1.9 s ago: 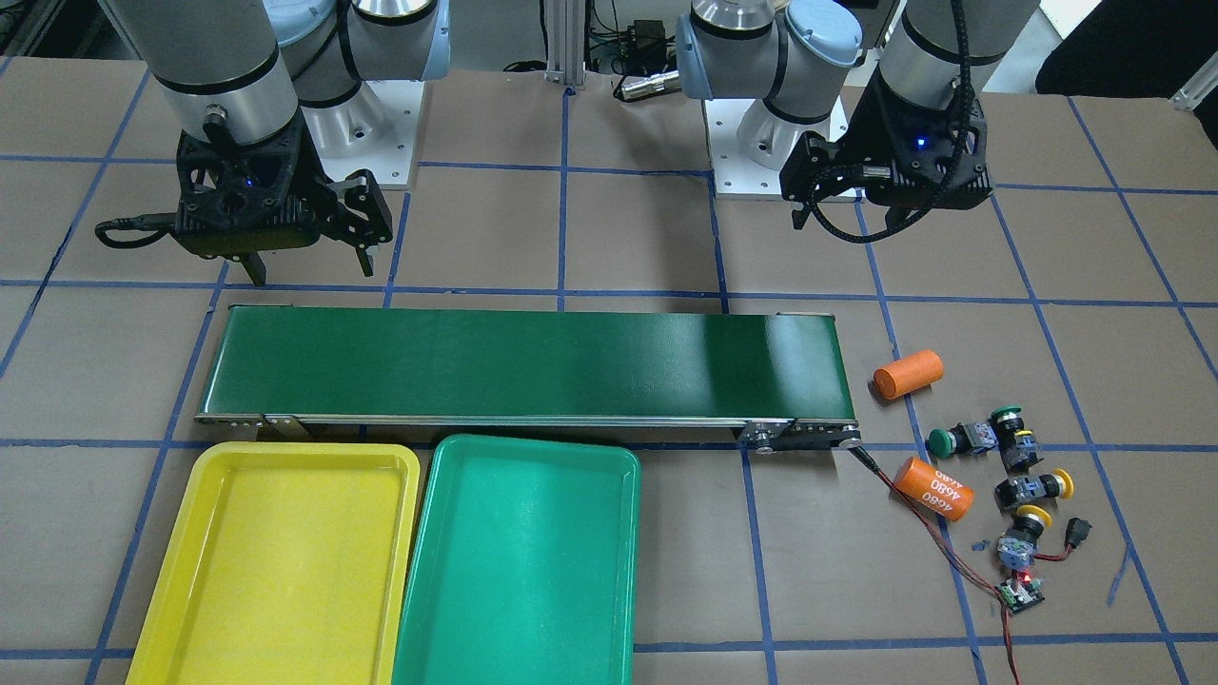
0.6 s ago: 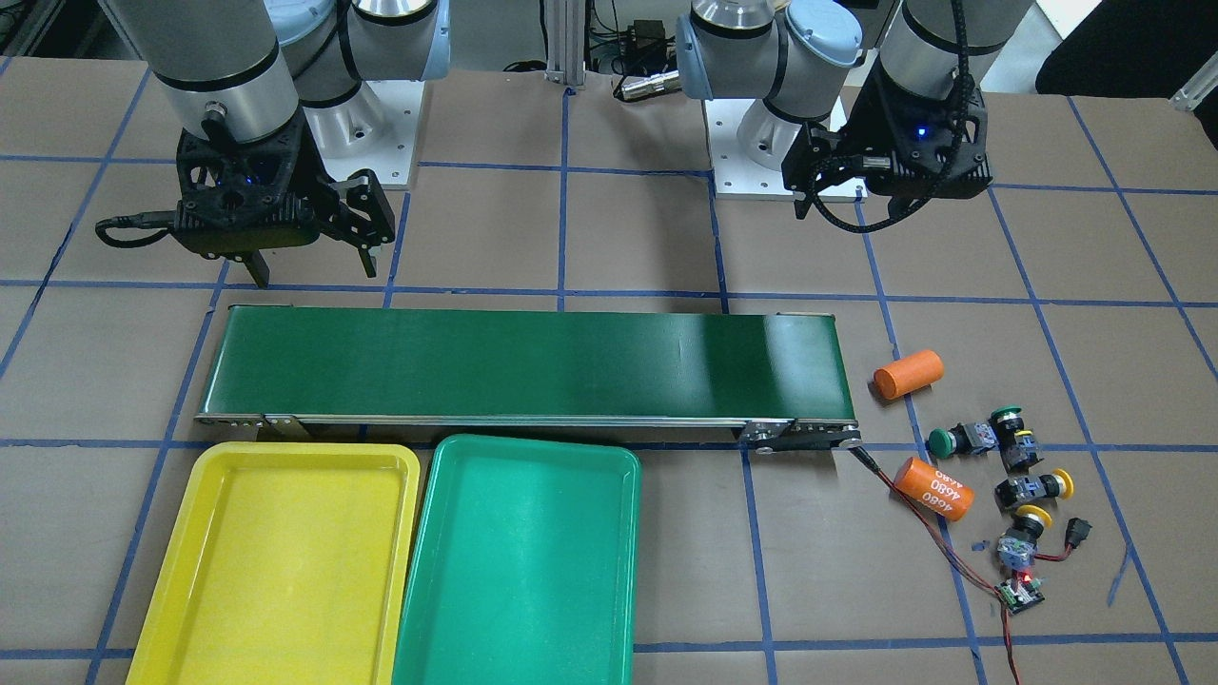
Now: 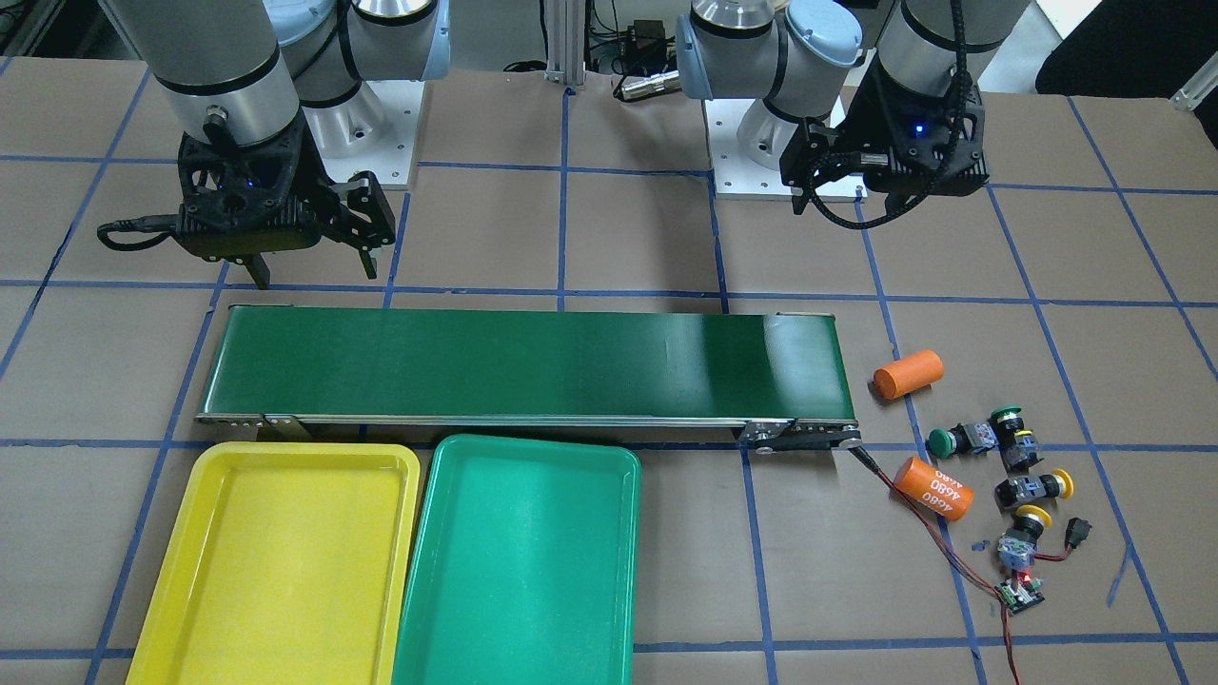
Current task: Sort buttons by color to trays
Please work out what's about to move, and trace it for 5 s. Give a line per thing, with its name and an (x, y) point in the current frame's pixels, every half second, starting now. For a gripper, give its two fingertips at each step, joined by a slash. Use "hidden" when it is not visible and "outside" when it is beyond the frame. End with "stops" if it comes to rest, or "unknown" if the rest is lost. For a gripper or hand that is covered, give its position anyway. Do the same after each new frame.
orange cylinder labelled 4680: (933, 489) (933, 489) (933, 489) (933, 489) (933, 489) (933, 489) (933, 489) (933, 489) (932, 488) (922, 459) (912, 430)
robot's left gripper: (883, 214)/(799, 210) (900, 218)/(815, 215) (997, 296)/(913, 293) (1029, 416)/(947, 399) (1025, 482)/(949, 458) (999, 494)/(928, 469) (972, 500)/(906, 474) (965, 500)/(900, 474) (957, 501)/(894, 476) (962, 502)/(900, 477) (973, 459)/(905, 447)

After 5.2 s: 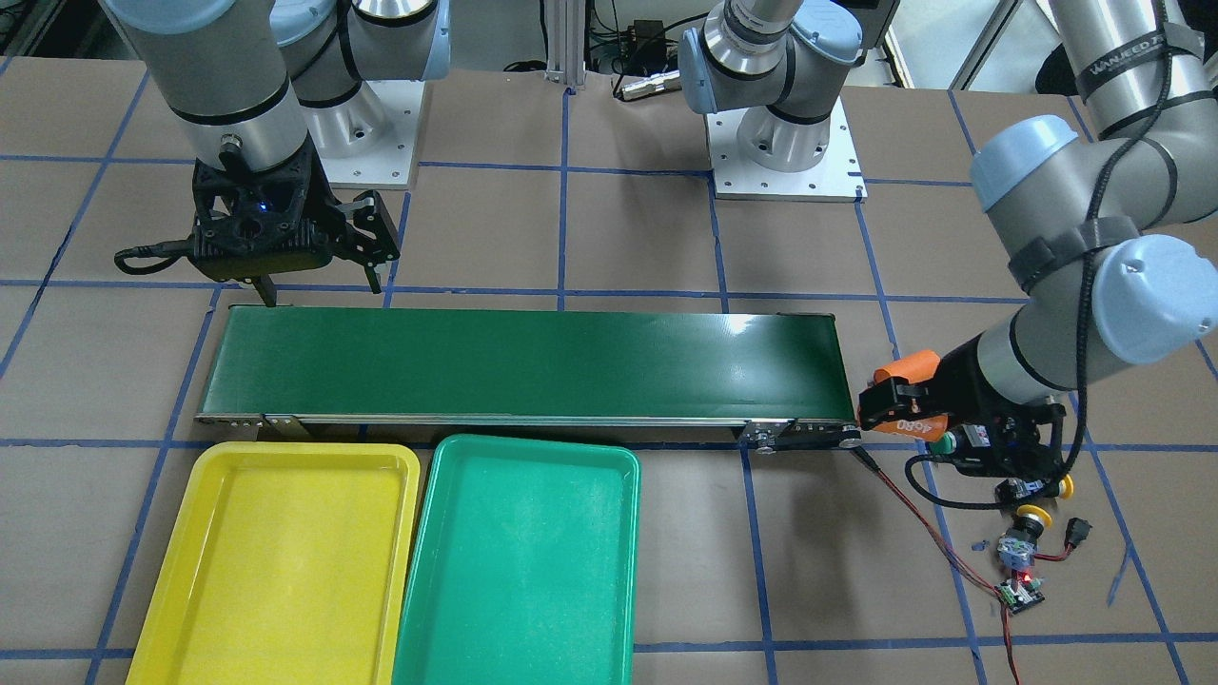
orange cylinder labelled 4680: (908, 417) (873, 399) (839, 382) (804, 364) (791, 362) (778, 360) (766, 361) (755, 362) (743, 362) (731, 362) (718, 362)
robot's left gripper: (932, 424)/(864, 422) (863, 370)/(801, 373) (843, 361)/(783, 362) (834, 361)/(772, 362) (850, 366)/(784, 367) (952, 377)/(888, 387) (975, 372)/(921, 390) (954, 360)/(902, 382) (942, 354)/(891, 376) stops
robot's right gripper: (374, 289)/(278, 301) (375, 290)/(278, 302) (366, 301)/(267, 312) (354, 304)/(251, 315) (351, 306)/(247, 316) (337, 310)/(232, 319) (330, 317)/(224, 326) (329, 338)/(223, 347) stops

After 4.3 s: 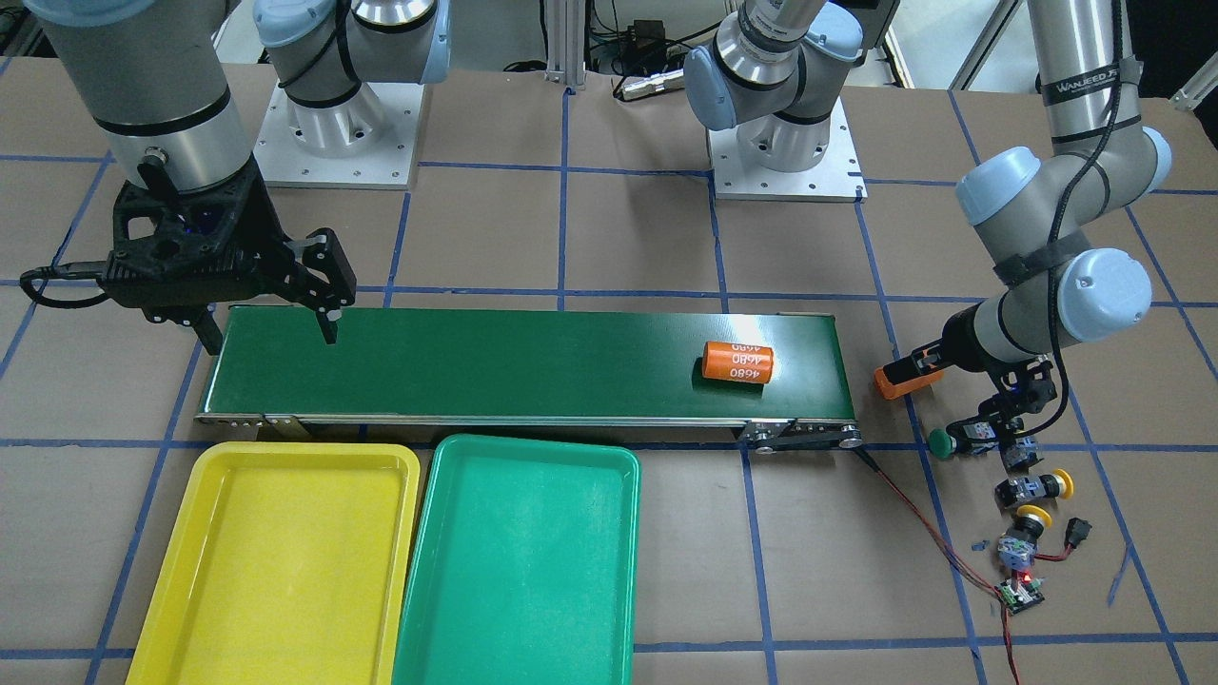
orange cylinder labelled 4680: (737, 362) (724, 362) (712, 362) (699, 362) (685, 362) (672, 362) (658, 362) (645, 362) (632, 362) (618, 361) (604, 360)
plain orange cylinder: (908, 373) (908, 373) (908, 373) (916, 379) (932, 391) (912, 392) (869, 386) (826, 379) (800, 375) (787, 369) (773, 360)
robot's left gripper: (940, 352)/(888, 374) (937, 353)/(885, 376) (933, 356)/(881, 378) (934, 360)/(886, 380) (976, 374)/(919, 390) (907, 388)/(840, 388) (860, 376)/(797, 370) (847, 369)/(785, 362) (848, 368)/(780, 360) (907, 380)/(833, 375) (1013, 412)/(939, 398)

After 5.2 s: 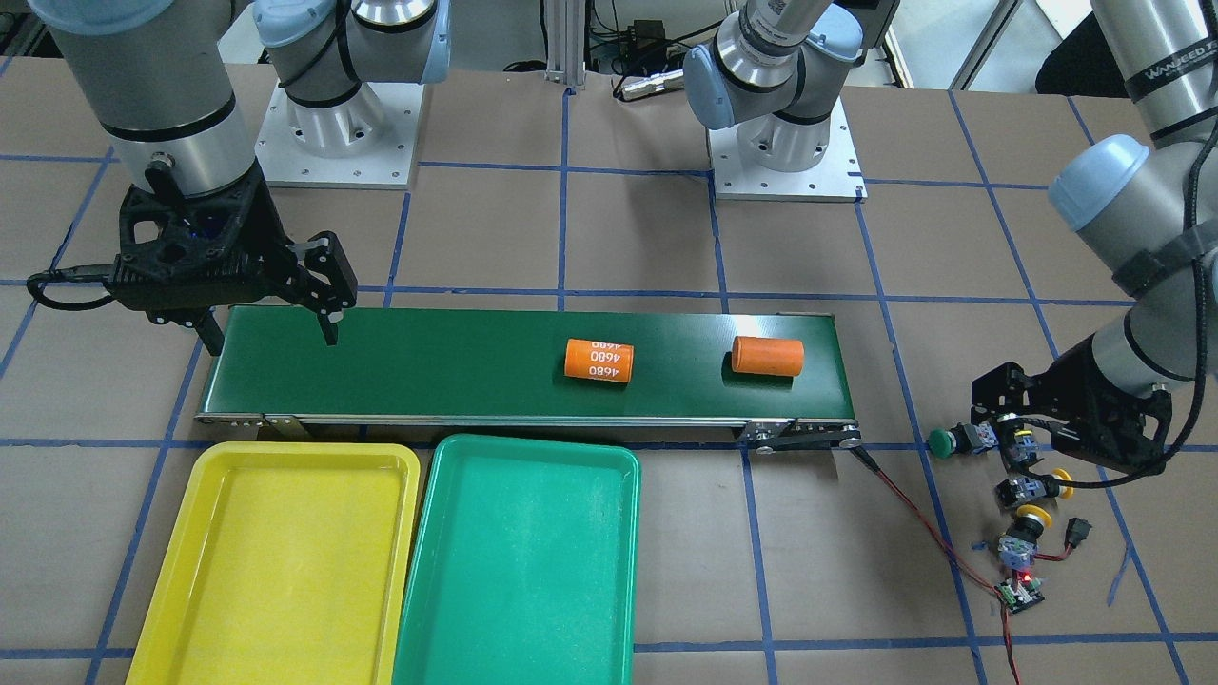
orange cylinder labelled 4680: (598, 360) (584, 360) (570, 360) (558, 360) (545, 360) (533, 360) (520, 360) (507, 359) (494, 359) (482, 358) (469, 358)
plain orange cylinder: (767, 356) (754, 356) (741, 356) (729, 356) (716, 356) (704, 356) (692, 356) (680, 356) (668, 356) (655, 356) (643, 356)
yellow push button: (1022, 537) (1022, 537) (1022, 536) (1023, 531) (1023, 527) (1002, 499) (933, 424) (879, 376) (849, 370) (818, 364) (795, 360)
robot's left gripper: (1045, 439)/(972, 417) (1064, 511)/(993, 474) (1049, 539)/(985, 500) (1034, 543)/(985, 511) (1031, 545)/(1008, 530) (1022, 495)/(997, 487) (941, 405)/(917, 404) (878, 371)/(855, 370) (849, 364)/(826, 363) (833, 360)/(810, 358) (858, 360)/(797, 355)

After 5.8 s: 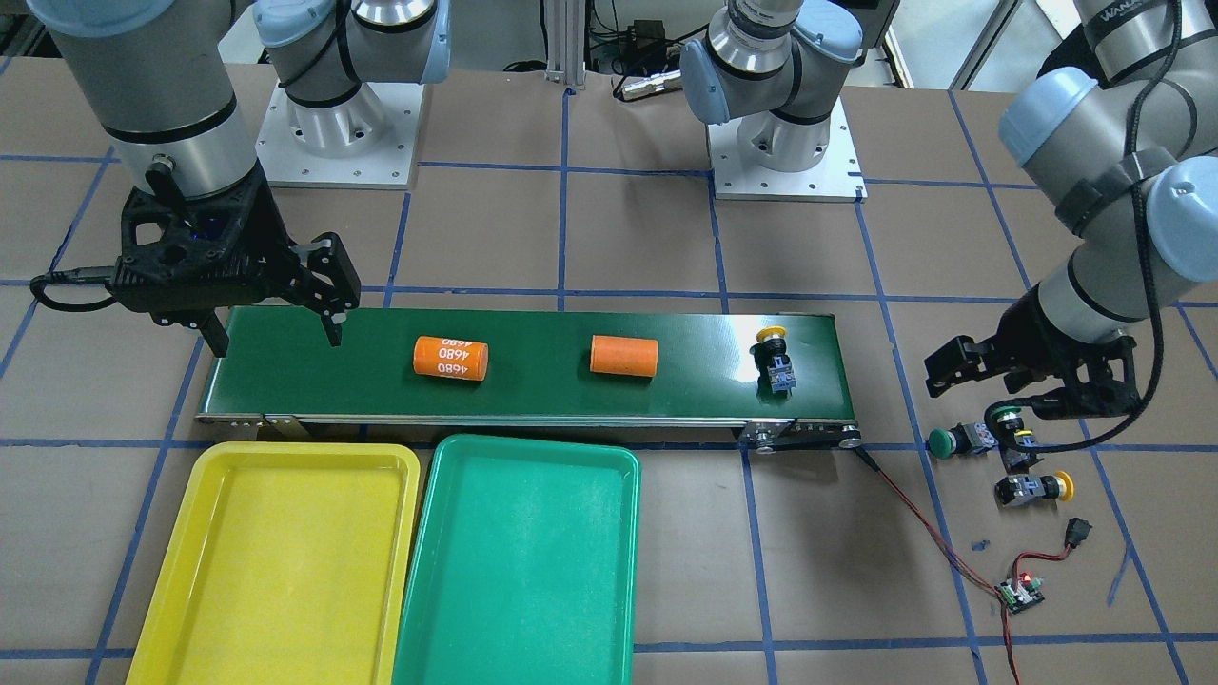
orange cylinder labelled 4680: (449, 358) (438, 358) (425, 358) (412, 358) (399, 358) (386, 358) (374, 358) (362, 358) (349, 357) (337, 356) (324, 356)
plain orange cylinder: (624, 356) (612, 356) (599, 356) (587, 356) (574, 356) (562, 355) (550, 355) (538, 354) (526, 354) (514, 354) (502, 354)
yellow push button: (775, 360) (763, 360) (751, 360) (739, 360) (728, 360) (717, 360) (706, 360) (694, 360) (682, 359) (670, 358) (658, 358)
robot's left gripper: (1000, 387)/(929, 391) (1056, 445)/(989, 462) (1065, 466)/(1011, 493) (1061, 480)/(1012, 511) (1047, 475)/(1002, 508) (1053, 474)/(1014, 508) (1049, 473)/(1008, 509) (1054, 471)/(1015, 509) (1034, 461)/(1001, 501) (1029, 458)/(998, 496) (1028, 480)/(1016, 494)

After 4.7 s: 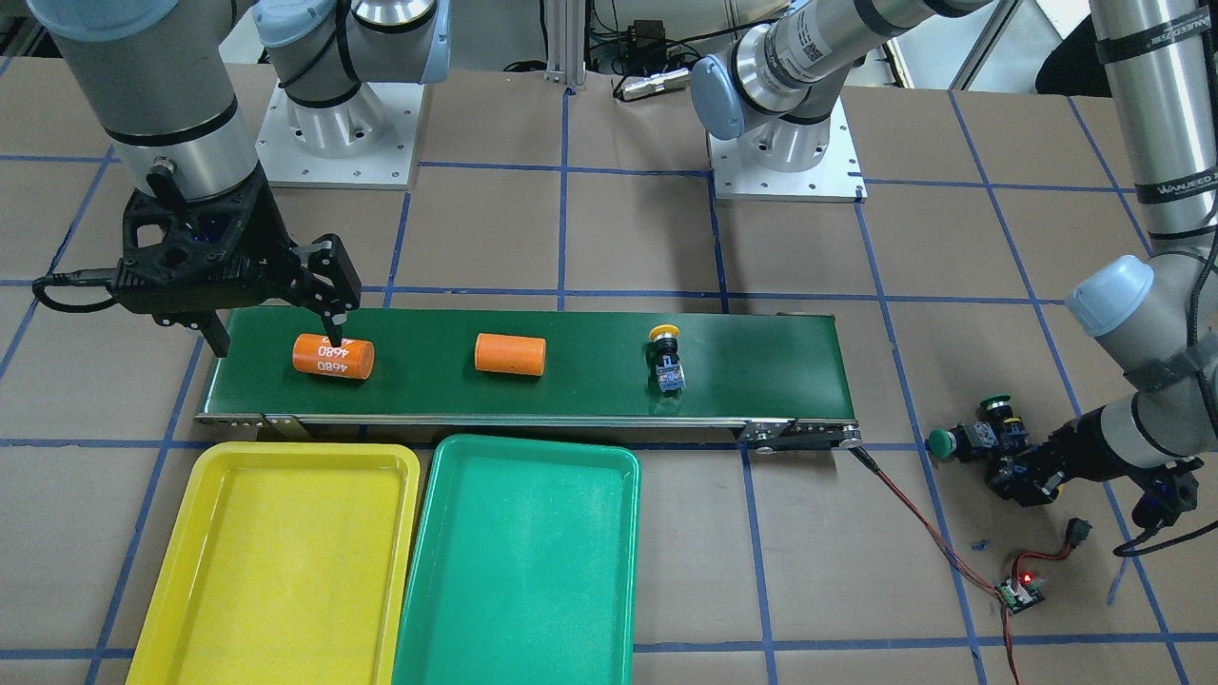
orange cylinder labelled 4680: (333, 356) (319, 356) (305, 356) (292, 356) (278, 355) (265, 354) (252, 354) (238, 354) (224, 354) (191, 357) (158, 361)
plain orange cylinder: (510, 354) (498, 354) (484, 354) (470, 354) (457, 354) (444, 353) (432, 352) (419, 352) (407, 352) (394, 351) (381, 351)
yellow push button: (666, 358) (654, 358) (642, 358) (629, 358) (617, 358) (604, 358) (591, 358) (579, 358) (567, 358) hidden hidden
yellow push button: (1028, 478) (1054, 490) (982, 456) (899, 418) (839, 391) (813, 380) (793, 374) (780, 374) (767, 373) (754, 373) (742, 373)
robot's left gripper: (1023, 463)/(998, 494) (1046, 487)/(1033, 500) (1020, 478)/(1000, 486) (899, 418)/(875, 418) (829, 390)/(805, 387) (816, 379)/(792, 375) (812, 362)/(781, 358) (874, 349)/(804, 342) (990, 364)/(923, 371) (985, 392)/(937, 424) (970, 414)/(935, 454)
robot's right gripper: (335, 342)/(231, 351) (334, 342)/(230, 350) (334, 342)/(230, 351) (335, 346)/(231, 355) (331, 342)/(226, 350) (344, 330)/(243, 337) (430, 323)/(336, 325) (477, 320)/(389, 321) (533, 343)/(455, 345) (557, 361)/(488, 363) (570, 374)/(506, 378)

